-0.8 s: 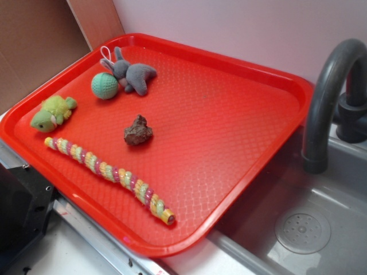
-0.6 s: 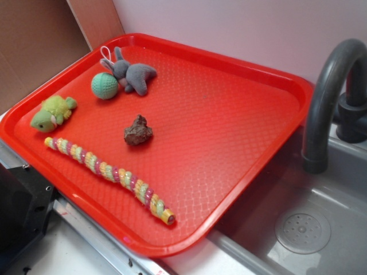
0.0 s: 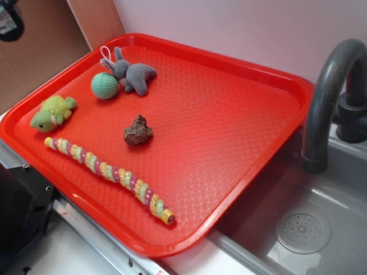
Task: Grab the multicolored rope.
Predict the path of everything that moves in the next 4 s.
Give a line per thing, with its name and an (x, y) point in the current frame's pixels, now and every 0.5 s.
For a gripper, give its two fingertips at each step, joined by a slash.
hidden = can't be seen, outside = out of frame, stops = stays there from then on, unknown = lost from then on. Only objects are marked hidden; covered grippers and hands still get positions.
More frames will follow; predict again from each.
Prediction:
multicolored twisted rope: (110, 173) (110, 173) (110, 173) (110, 173) (110, 173) (111, 170) (112, 170) (113, 169) (114, 159)
black robot gripper: (13, 37)/(39, 0) (42, 65)/(69, 22) (51, 113)/(89, 67) (88, 157)/(121, 109) (106, 192)/(138, 147) (116, 206)/(147, 168) (122, 203)/(148, 172) (128, 195)/(144, 176) (129, 175)/(142, 159)

